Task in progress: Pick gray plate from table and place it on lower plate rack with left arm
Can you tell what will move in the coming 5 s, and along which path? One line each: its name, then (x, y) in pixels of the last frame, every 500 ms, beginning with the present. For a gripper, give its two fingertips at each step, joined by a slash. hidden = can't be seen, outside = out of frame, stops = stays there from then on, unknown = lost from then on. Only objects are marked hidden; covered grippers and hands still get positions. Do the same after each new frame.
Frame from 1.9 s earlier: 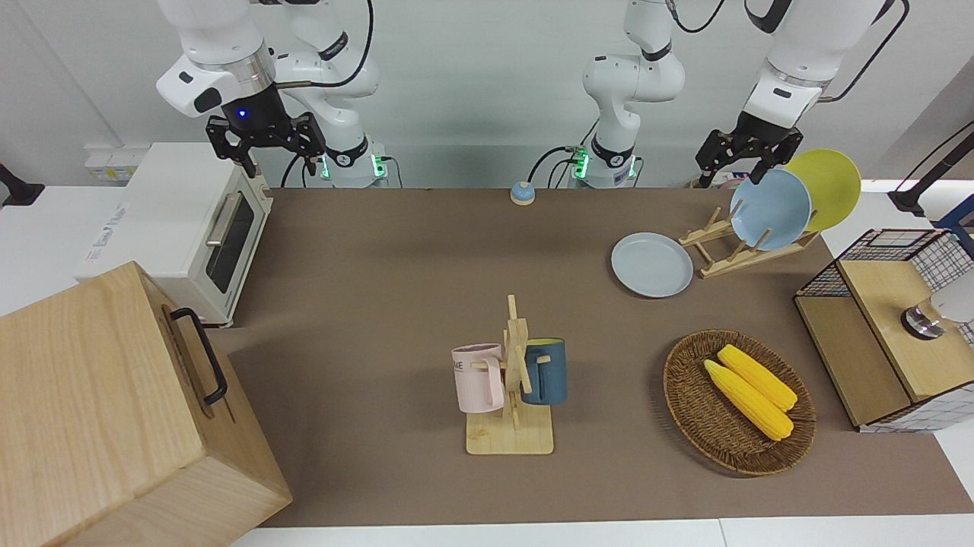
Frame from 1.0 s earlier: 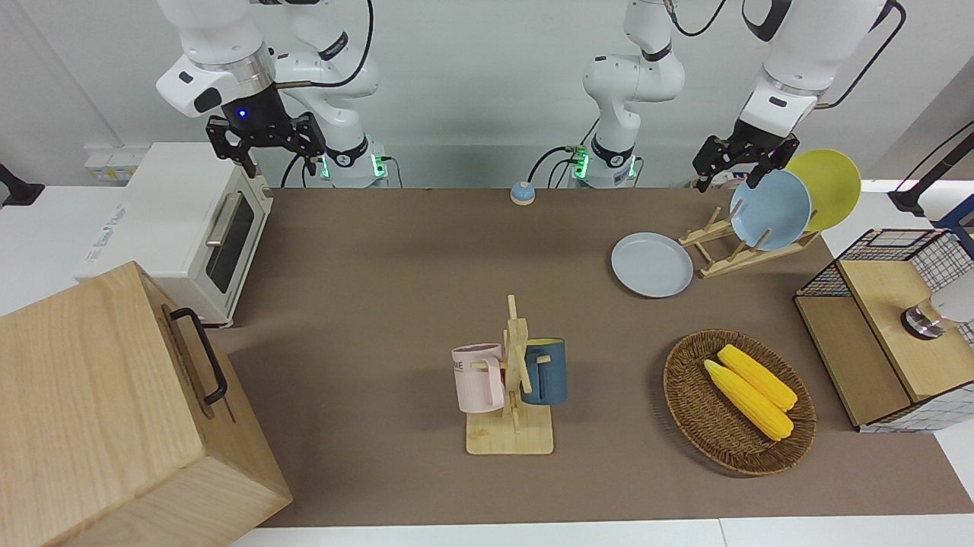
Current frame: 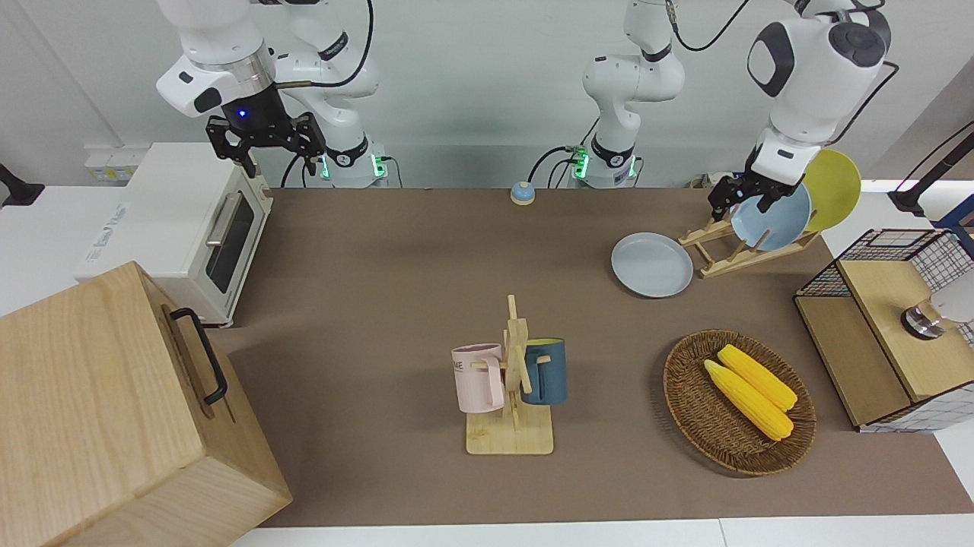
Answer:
gray plate: (651, 264) (651, 264) (651, 264) (651, 264) (651, 264) (651, 263) (651, 263) (652, 263) (653, 262) (655, 257) (662, 243)
robot's left gripper: (718, 218)/(760, 210) (693, 246)/(730, 238) (677, 245)/(711, 238) (669, 248)/(701, 241) (667, 253)/(699, 246) (675, 255)/(686, 252) (680, 254)/(682, 253) (680, 253)/(681, 253) (682, 250)/(684, 250) (688, 244)/(689, 244) (695, 229)/(696, 228)

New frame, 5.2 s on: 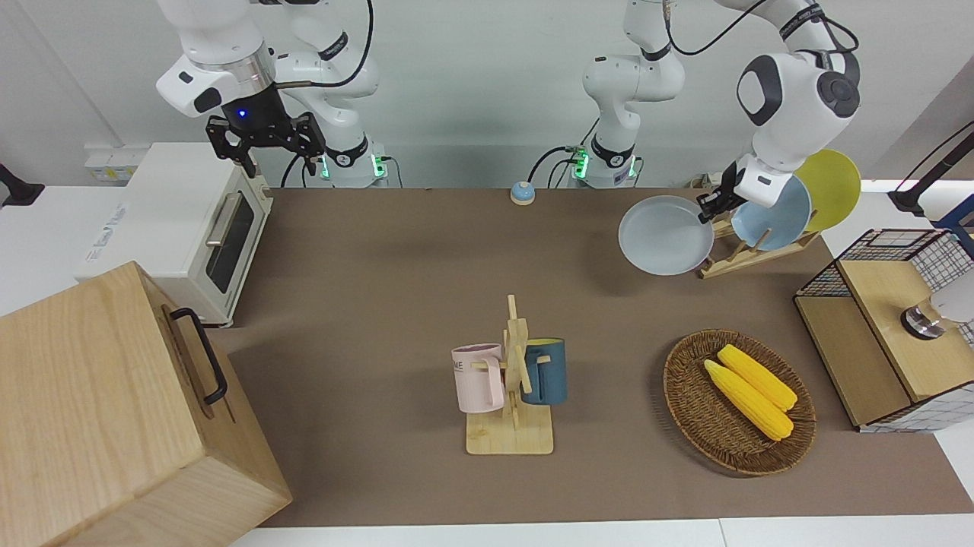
gray plate: (665, 236) (675, 224) (686, 214) (716, 204) (746, 193) (753, 199) (756, 205) (744, 214) (738, 219) (734, 224) (729, 229)
robot's left gripper: (703, 220)/(704, 220) (709, 208)/(711, 208) (727, 194)/(729, 193) (761, 178)/(763, 177) (788, 166)/(789, 166) (801, 162)/(803, 161) (790, 170)/(792, 168) (771, 179)/(773, 178) (762, 183)/(764, 182) (757, 188)/(759, 186) (751, 194)/(752, 193)

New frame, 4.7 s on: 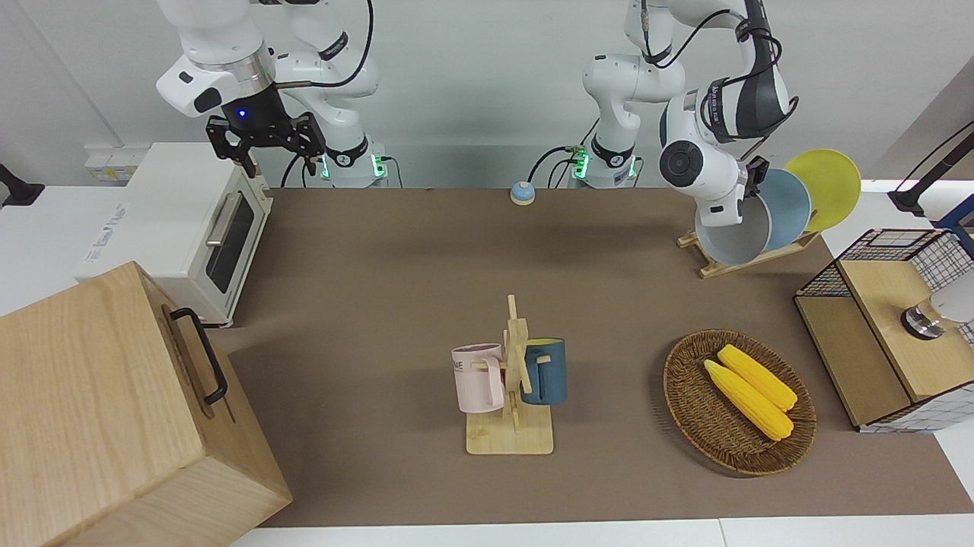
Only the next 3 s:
robot's left gripper: (755, 191)/(756, 190) (748, 196)/(749, 194) (745, 198)/(748, 194) (733, 210)/(757, 180) (728, 207)/(765, 177) (708, 199)/(753, 178) (702, 182)/(749, 175)

